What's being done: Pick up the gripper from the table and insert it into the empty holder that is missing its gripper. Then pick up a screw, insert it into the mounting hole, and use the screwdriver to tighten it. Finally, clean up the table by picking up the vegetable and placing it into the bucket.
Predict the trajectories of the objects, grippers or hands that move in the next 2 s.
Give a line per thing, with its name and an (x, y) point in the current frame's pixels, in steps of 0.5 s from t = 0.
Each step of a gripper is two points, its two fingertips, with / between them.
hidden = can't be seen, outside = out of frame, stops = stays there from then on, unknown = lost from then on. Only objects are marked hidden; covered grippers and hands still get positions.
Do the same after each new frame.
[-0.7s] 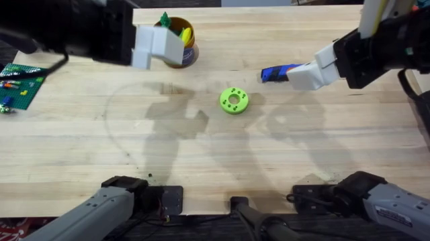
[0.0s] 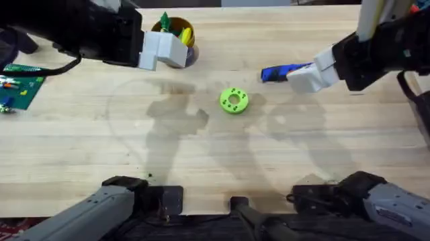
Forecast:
left gripper: (176, 54)/(133, 36) (176, 54)/(133, 36) (177, 55)/(134, 38) (174, 61)/(130, 47) (171, 66)/(126, 58)
right gripper: (287, 73)/(334, 47) (287, 73)/(334, 47) (287, 73)/(333, 47) (293, 74)/(339, 52) (300, 74)/(346, 59)

